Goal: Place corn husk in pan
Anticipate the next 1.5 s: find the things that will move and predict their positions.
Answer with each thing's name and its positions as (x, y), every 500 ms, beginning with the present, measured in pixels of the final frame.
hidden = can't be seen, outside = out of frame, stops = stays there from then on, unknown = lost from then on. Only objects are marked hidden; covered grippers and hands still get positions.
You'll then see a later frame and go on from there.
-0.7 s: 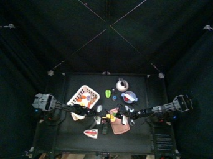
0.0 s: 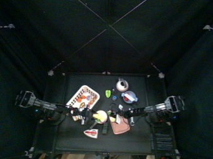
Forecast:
robot's right gripper: (109, 115) (102, 117) stops

